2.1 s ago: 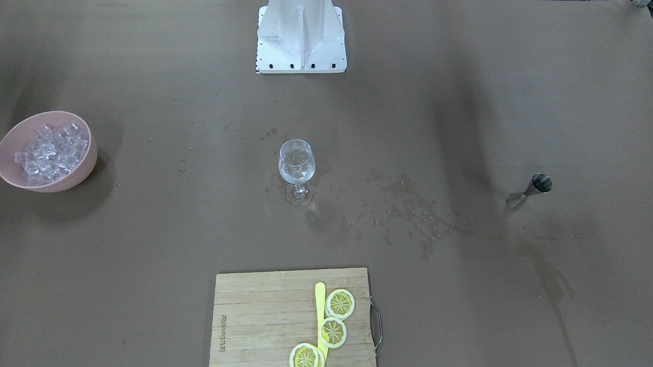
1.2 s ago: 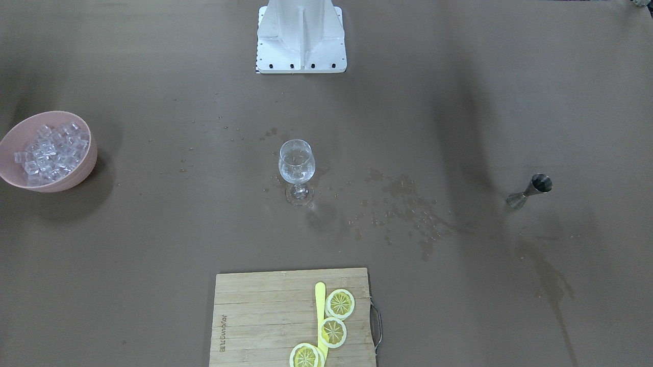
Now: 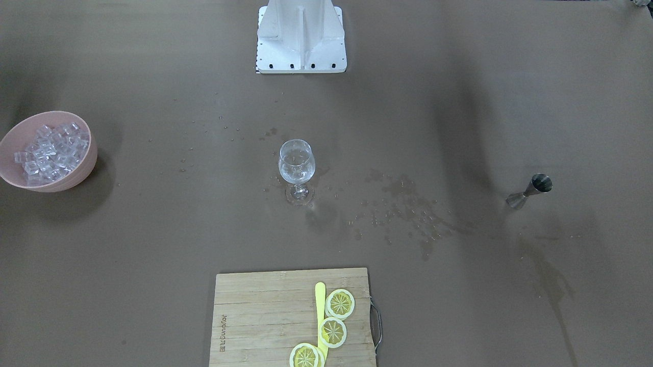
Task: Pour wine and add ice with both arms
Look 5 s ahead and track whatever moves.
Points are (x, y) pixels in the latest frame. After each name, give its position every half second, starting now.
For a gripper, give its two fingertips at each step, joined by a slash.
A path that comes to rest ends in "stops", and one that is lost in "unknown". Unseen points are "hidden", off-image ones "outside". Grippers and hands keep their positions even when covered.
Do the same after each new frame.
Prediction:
robot's left gripper: outside outside outside outside/(638, 132) (633, 122)/(594, 124) (587, 130)/(553, 137) (558, 131)/(526, 140) (559, 138)/(527, 148) (542, 155)/(510, 165) (546, 163)/(513, 174) (542, 173)/(510, 184)

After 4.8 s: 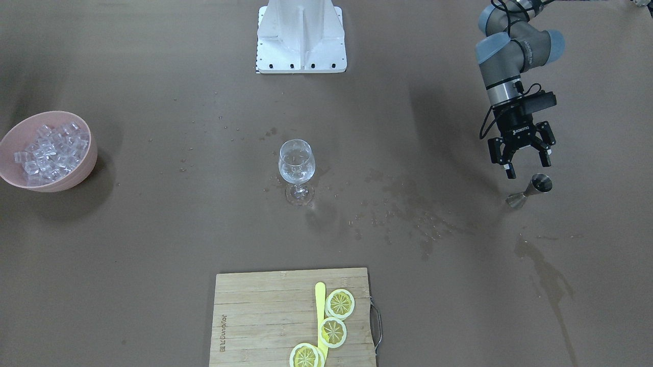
metal jigger: (531, 191) (531, 191) (531, 191) (531, 191) (531, 191) (531, 191) (531, 191) (526, 186) (520, 180) (505, 171) (453, 153)
robot's left gripper: (546, 168)/(513, 179) (540, 177)/(508, 189) (540, 179)/(509, 191) (538, 183)/(508, 195) (545, 186)/(515, 199) (544, 193)/(516, 205) (541, 200)/(524, 208) (540, 204)/(533, 207) (541, 200)/(534, 203) (501, 192)/(492, 194) (453, 177)/(443, 178)

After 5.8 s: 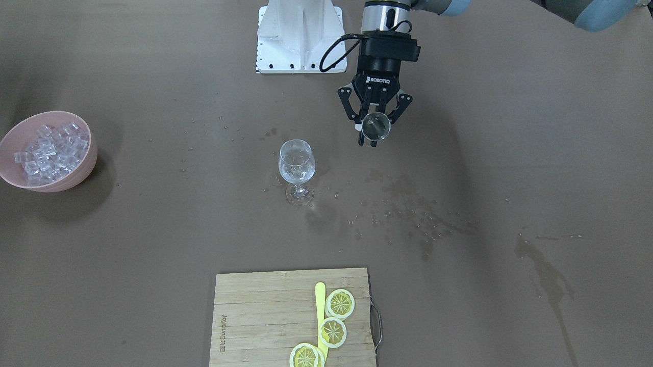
metal jigger: (374, 126) (351, 120) (328, 114) (315, 111) (311, 111) stops
robot's left gripper: (372, 148)/(362, 147) (343, 136)/(333, 134) (328, 128)/(318, 126) (318, 131)/(309, 128) (312, 126)/(303, 124) (311, 120)/(303, 117) (318, 122)/(309, 120) (319, 122)/(310, 119) (319, 119)/(309, 116) (318, 115)/(310, 112) (326, 113)/(318, 110)

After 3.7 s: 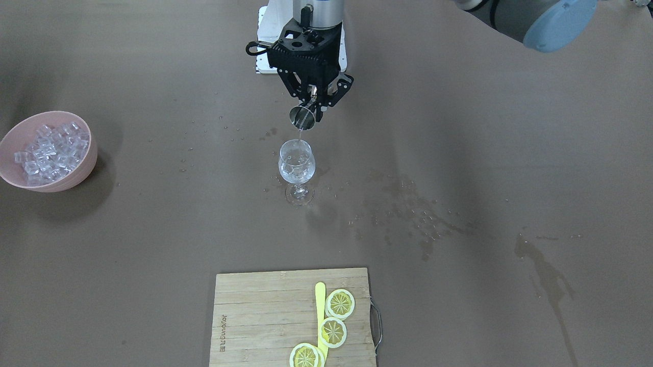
metal jigger: (305, 114) (306, 113) (307, 111) (308, 109) (316, 107) (344, 114) (387, 122) (478, 131) (535, 141) (518, 152) (500, 163)
robot's left gripper: (319, 121)/(310, 119) (319, 117)/(310, 114) (320, 113)/(311, 111) (330, 112)/(322, 110) (333, 107)/(324, 105) (361, 123)/(351, 122) (426, 136)/(416, 136) (493, 147)/(483, 148) (545, 163)/(536, 165) (517, 169)/(510, 171) (502, 181)/(495, 184)

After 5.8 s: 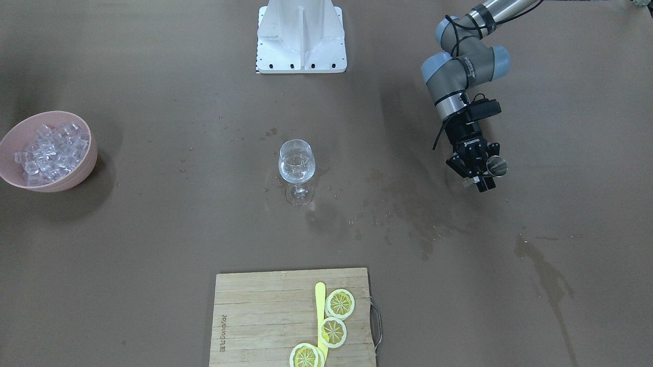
robot's left gripper: (492, 189)/(485, 191) (489, 193)/(482, 195) (489, 194)/(482, 197) (492, 195)/(482, 198) (496, 192)/(478, 199) (501, 184)/(470, 195) (505, 178)/(474, 189) (499, 168)/(467, 178) (497, 157)/(465, 165) (500, 140)/(464, 147) (501, 127)/(460, 134)

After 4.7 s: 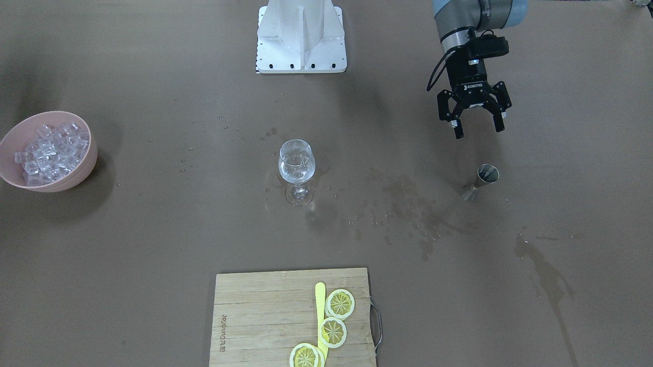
clear ice cube: (39, 153) (39, 153) (39, 153) (39, 153) (39, 153) (39, 153) (39, 153) (39, 153) (39, 153) (39, 153) (101, 153)
robot's left gripper: (500, 132)/(462, 139) (503, 130)/(462, 136) (537, 148)/(493, 150) (627, 174)/(575, 171) (644, 179)/(591, 178) (646, 178)/(594, 180) (650, 176)/(598, 179) (652, 176)/(601, 179) outside/(602, 179) outside/(604, 180) outside/(612, 179)
robot's right gripper: outside outside outside outside (53, 149)/(11, 162) (69, 152)/(27, 163) (70, 147)/(31, 158) (65, 148)/(39, 156) (61, 151)/(52, 154) (50, 151)/(40, 155) (99, 156)/(89, 160)

